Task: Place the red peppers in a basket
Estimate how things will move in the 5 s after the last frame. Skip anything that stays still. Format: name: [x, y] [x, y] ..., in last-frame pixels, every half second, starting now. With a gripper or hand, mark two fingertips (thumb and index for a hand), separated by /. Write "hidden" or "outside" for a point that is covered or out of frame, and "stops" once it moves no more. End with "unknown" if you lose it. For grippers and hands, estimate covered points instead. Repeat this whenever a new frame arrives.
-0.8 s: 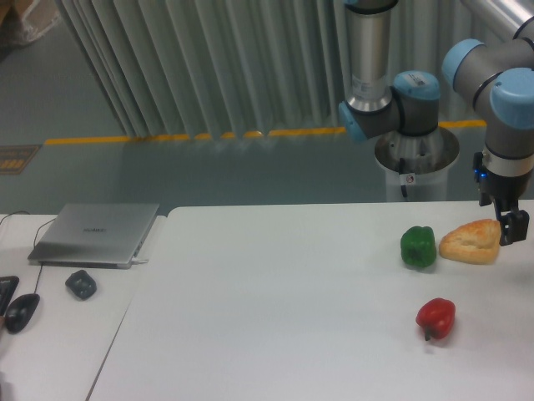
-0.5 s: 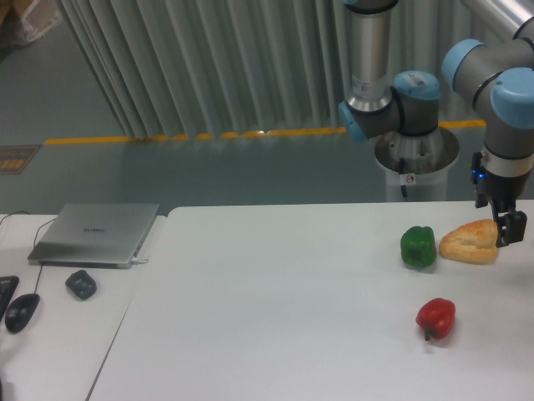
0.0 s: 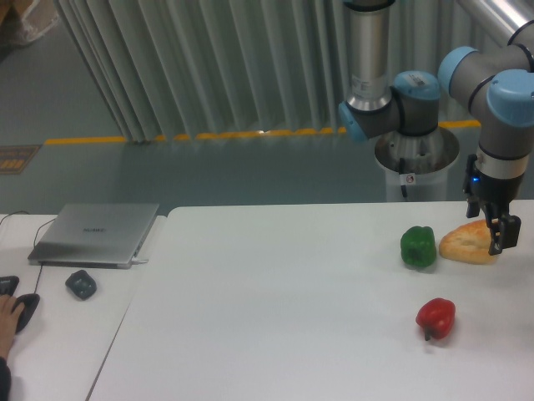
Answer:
red bell pepper: [436, 318] [436, 318] [436, 318] [436, 318] [436, 318] [436, 318] [436, 320] [448, 314] [482, 293] [520, 273] hidden
human hand: [0, 312]/[8, 295] [0, 309]/[11, 293] [1, 307]/[19, 294] [2, 306]/[23, 294] stops
gripper: [495, 252]/[473, 219] [499, 251]/[475, 218] [494, 265]/[448, 243] [488, 286]/[441, 267] [485, 304]/[440, 284] [474, 317]/[431, 295] [463, 324]/[425, 301] [454, 320]/[437, 310] [455, 303]/[443, 296] outside/[530, 262] outside

